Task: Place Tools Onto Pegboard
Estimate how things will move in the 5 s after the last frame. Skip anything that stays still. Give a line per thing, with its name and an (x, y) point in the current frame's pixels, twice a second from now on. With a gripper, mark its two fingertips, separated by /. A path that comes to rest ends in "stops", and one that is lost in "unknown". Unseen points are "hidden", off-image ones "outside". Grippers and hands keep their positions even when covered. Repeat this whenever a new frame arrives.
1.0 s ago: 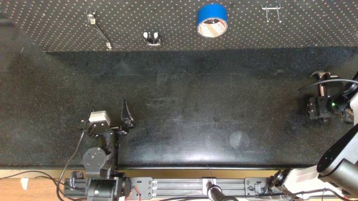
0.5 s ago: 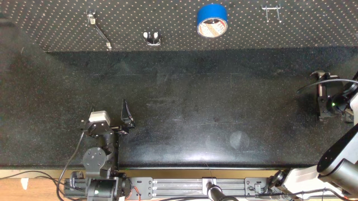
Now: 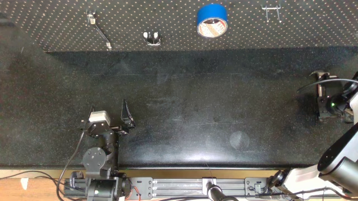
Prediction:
small claw hammer: (321, 88) (317, 88) (329, 55) (290, 29) (279, 23) (275, 25) (270, 22) stops
right gripper: (318, 99)/(324, 99) (317, 98)/(323, 98) (326, 73)/(331, 73) (287, 47)/(292, 47) (277, 41)/(282, 41) (274, 42)/(279, 42) (263, 50)/(288, 44) (260, 69)/(292, 62) (260, 91)/(293, 85) (260, 97)/(293, 91) (260, 102)/(293, 95)

